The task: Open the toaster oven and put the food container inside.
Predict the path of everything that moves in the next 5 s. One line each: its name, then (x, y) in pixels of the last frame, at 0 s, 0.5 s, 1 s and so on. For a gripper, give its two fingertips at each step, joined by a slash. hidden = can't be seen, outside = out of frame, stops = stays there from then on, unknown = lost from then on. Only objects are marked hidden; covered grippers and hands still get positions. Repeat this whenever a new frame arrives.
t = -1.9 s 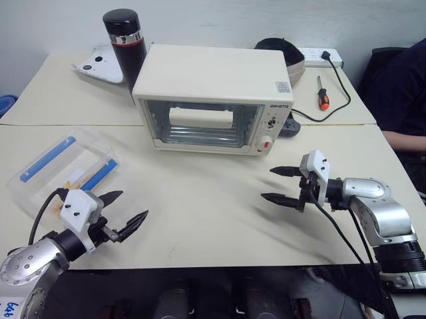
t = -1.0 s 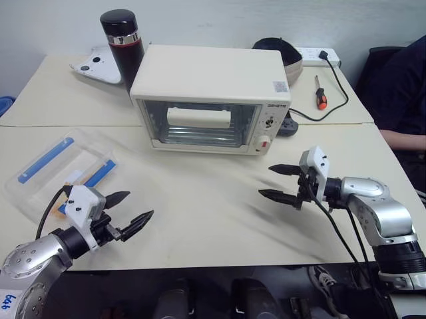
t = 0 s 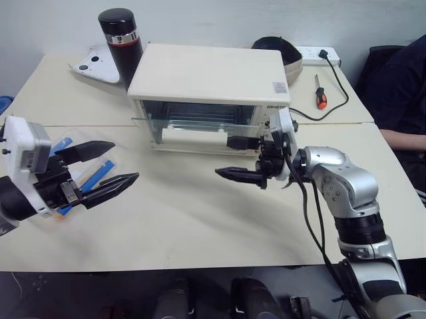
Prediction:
glass toaster oven door with white handle: (198, 134) (198, 143) (199, 124) (199, 126) (199, 136) (200, 144) (203, 154) (201, 166) (201, 174) (203, 171) (202, 177)
left gripper: (115, 144)/(139, 174) (128, 111)/(137, 121) (143, 110)/(147, 116) (114, 108)/(126, 123) (118, 102)/(134, 122) (144, 115)/(150, 128) (168, 132)/(167, 138) (170, 149)/(168, 153) (162, 143)/(162, 146) (173, 144)/(173, 146) (179, 162)/(180, 164)
right gripper: (218, 141)/(215, 171) (220, 154)/(214, 184) (221, 150)/(213, 178) (221, 131)/(208, 157) (217, 143)/(205, 173) (219, 153)/(209, 182) (246, 165)/(238, 193) (271, 149)/(268, 184) (264, 138)/(262, 173) (262, 137)/(258, 170) (267, 138)/(261, 172)

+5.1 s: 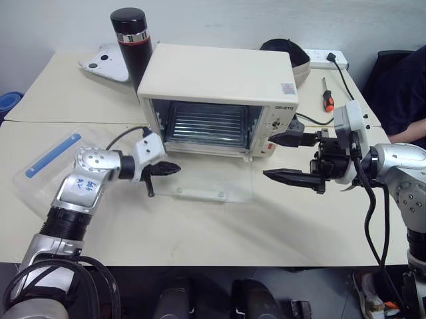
clear food container with blue clips: (70, 172) (64, 175) (69, 172) (65, 174) (69, 170) (68, 167) (71, 168) (59, 173) (114, 161) (163, 156) (191, 161)
left gripper: (180, 167)/(180, 169) (148, 167)/(157, 178) (8, 197)/(48, 191) (15, 187)/(37, 185) (24, 187)/(36, 186) (28, 189)/(34, 187) (40, 187)/(45, 186) (25, 193)/(30, 192) (82, 161)/(84, 163) (130, 146)/(132, 149) (157, 145)/(158, 149)
right gripper: (268, 138)/(262, 172) (253, 144)/(252, 177) (227, 142)/(232, 175) (223, 146)/(227, 178) (226, 146)/(228, 178) (231, 143)/(231, 174) (231, 142)/(231, 173) (236, 142)/(238, 175) (267, 135)/(264, 165) (280, 139)/(273, 167) (284, 141)/(274, 170)

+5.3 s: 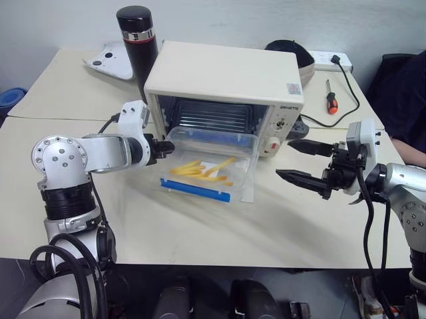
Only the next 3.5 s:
clear food container with blue clips: (208, 163) (203, 168) (201, 166) (200, 154) (204, 133) (206, 120) stops
left gripper: (174, 145)/(174, 148) (170, 158)/(171, 161) (163, 177)/(164, 180) (174, 182)/(175, 185) (187, 154)/(188, 156) (184, 130)/(186, 137) (167, 137)/(173, 165) (158, 138)/(165, 175)
right gripper: (287, 143)/(276, 171) (274, 175)/(267, 193) (258, 214)/(257, 220) (233, 196)/(232, 199) (219, 155)/(219, 157) (220, 141)/(219, 143) (238, 190)/(237, 192) (240, 203)/(240, 205)

